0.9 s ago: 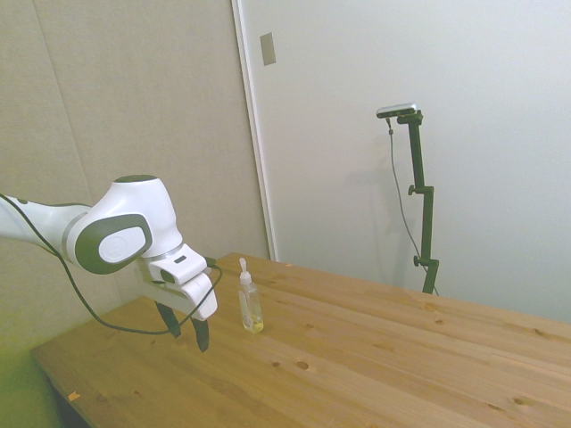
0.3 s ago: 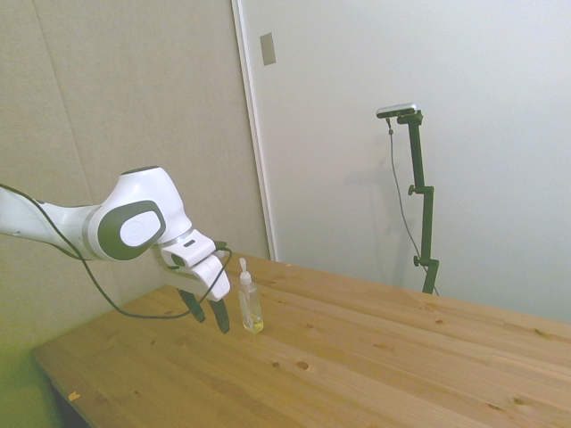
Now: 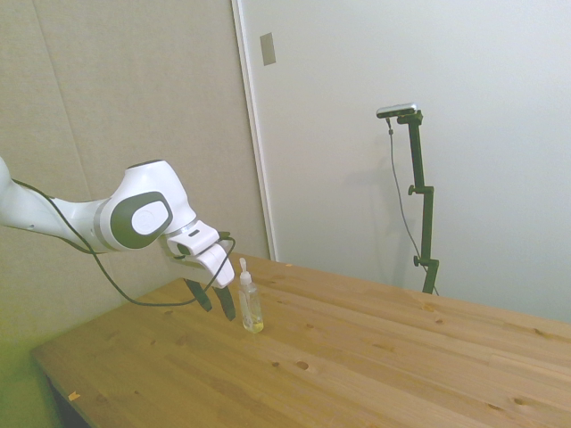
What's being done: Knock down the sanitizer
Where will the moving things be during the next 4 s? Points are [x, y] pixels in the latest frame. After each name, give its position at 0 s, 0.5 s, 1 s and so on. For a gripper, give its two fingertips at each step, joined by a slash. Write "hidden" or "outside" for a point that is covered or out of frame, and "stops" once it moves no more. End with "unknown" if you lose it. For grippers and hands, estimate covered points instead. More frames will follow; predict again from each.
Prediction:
clear sanitizer pump bottle: [250, 302] [250, 302] [250, 302] [253, 301] [255, 300] [275, 302] [279, 303] stops
gripper: [231, 314]/[210, 306] [236, 309]/[216, 302] [237, 307]/[223, 302] [236, 306]/[229, 303] [243, 300]/[242, 300] [265, 286]/[265, 286] [278, 278]/[278, 278] [265, 281]/[262, 280] [244, 291]/[233, 288]

